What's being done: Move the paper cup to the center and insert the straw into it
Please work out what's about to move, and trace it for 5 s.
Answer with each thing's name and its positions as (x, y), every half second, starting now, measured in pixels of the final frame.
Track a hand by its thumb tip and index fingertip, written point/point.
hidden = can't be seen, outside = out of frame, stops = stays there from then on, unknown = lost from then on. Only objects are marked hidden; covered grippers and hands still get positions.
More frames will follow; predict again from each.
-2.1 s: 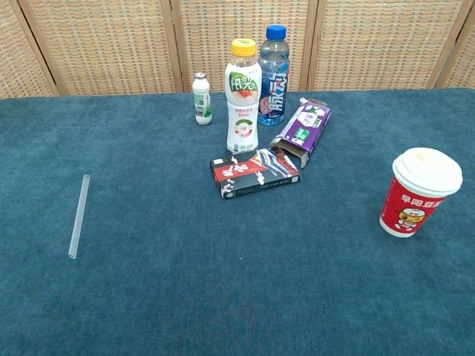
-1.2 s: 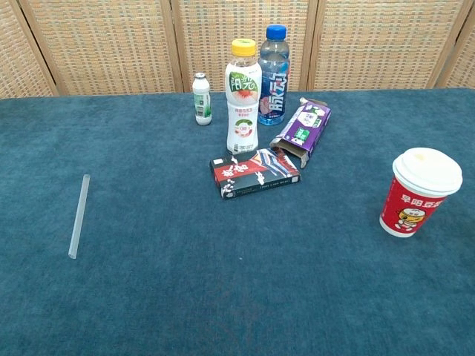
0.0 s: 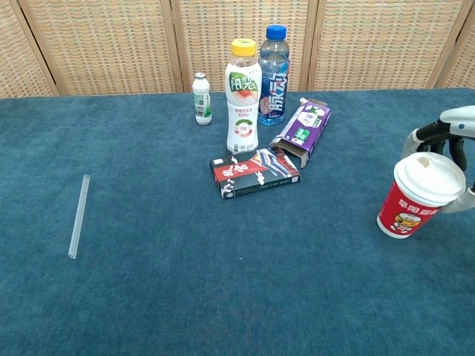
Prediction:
red paper cup with white lid: (418, 195) (345, 154) (232, 166) (190, 215) (195, 227) stops
left robot hand: outside outside outside outside outside outside outside (5, 132)/(33, 58) (38, 156)/(85, 109) (73, 174)/(95, 173) (81, 165)/(96, 180)
right robot hand: (442, 210)/(402, 160) (373, 167)/(329, 108) (255, 174)/(217, 115) (209, 225)/(171, 168) (228, 229)/(169, 162) (292, 191)/(220, 115) (419, 119)/(341, 37) outside outside outside outside

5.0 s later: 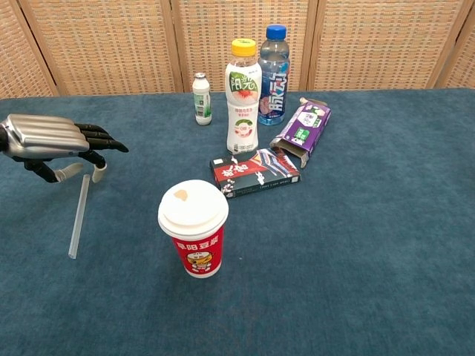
clear plastic straw: (79, 217) (79, 217) (50, 229) (31, 237) (27, 237) (27, 237) (27, 237) (27, 238) (41, 228) (50, 207) (61, 122)
left robot hand: (81, 165)/(96, 180) (80, 172)/(94, 186) (41, 176)/(46, 194) (13, 184)/(31, 189) (1, 193)/(36, 180) (10, 207)/(29, 197) (19, 211)/(37, 201) (19, 214)/(36, 204) (19, 214)/(26, 207) (23, 194)/(29, 187) (33, 102)/(39, 93)

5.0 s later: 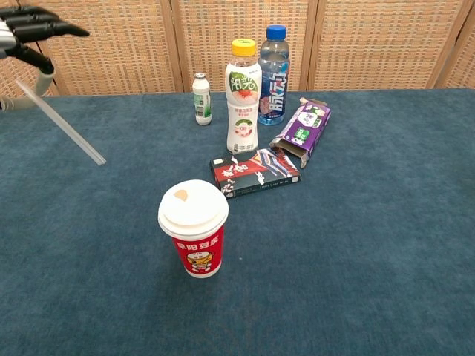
clear plastic straw: (61, 122) (106, 67) (134, 84) (158, 104) (170, 116) (172, 125) (175, 139) (181, 170) (180, 189) stops
left robot hand: (33, 102)/(39, 93) (78, 7)/(82, 0) (117, 16)/(120, 11) (148, 37)/(149, 32) (162, 52)/(163, 45) (167, 62)/(167, 56) (172, 80)/(173, 74) (180, 118)/(182, 115) (164, 142)/(228, 152) (149, 127)/(258, 125) outside

